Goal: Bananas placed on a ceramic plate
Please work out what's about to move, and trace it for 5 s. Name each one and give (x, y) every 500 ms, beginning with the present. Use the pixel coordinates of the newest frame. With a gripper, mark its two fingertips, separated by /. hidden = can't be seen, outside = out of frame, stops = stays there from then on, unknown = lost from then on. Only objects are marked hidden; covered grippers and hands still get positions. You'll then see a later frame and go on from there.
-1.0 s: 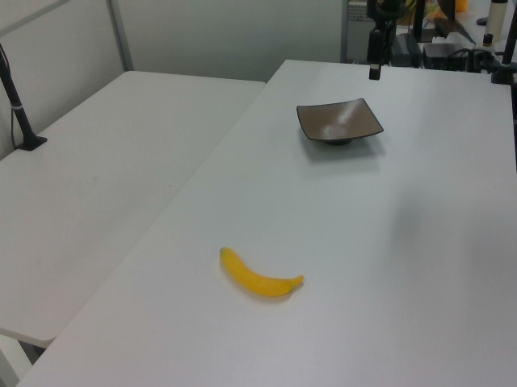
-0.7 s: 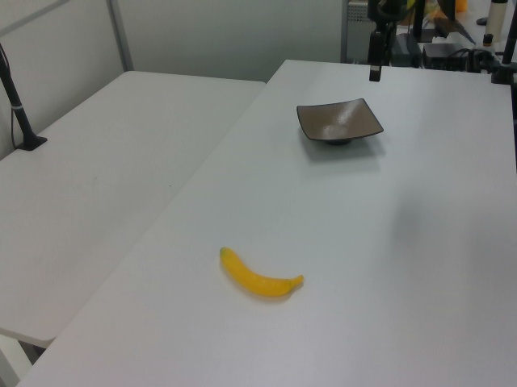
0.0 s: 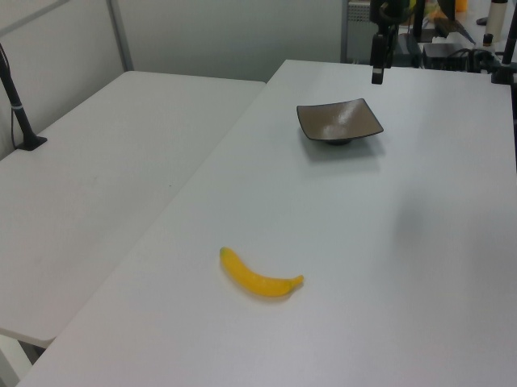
yellow banana: (258, 280) (258, 280) (258, 280) (258, 280) (258, 280) (258, 280) (256, 277) (249, 259) (270, 212) (308, 152) (327, 117)
gripper: (386, 69)/(377, 84) (360, 94)/(345, 107) (319, 137)/(296, 146) (280, 188)/(256, 199) (265, 237)/(238, 251) (260, 265)/(233, 281) (245, 273)/(236, 279) (241, 260)/(232, 265) (263, 212)/(256, 219) (308, 152)/(305, 160) (325, 116)/(323, 124)

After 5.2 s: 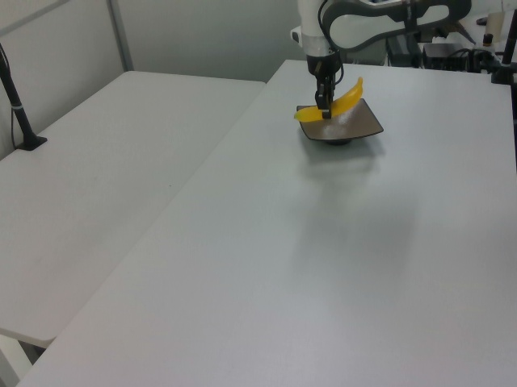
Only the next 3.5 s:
yellow banana: (331, 108) (337, 100) (336, 120) stops
gripper: (331, 109)/(329, 116) (336, 96)/(334, 103) (331, 77)/(323, 97) (333, 73)/(320, 91) (352, 67)/(337, 80) (371, 82)/(360, 96) (378, 80)/(368, 95) (384, 78)/(374, 92)

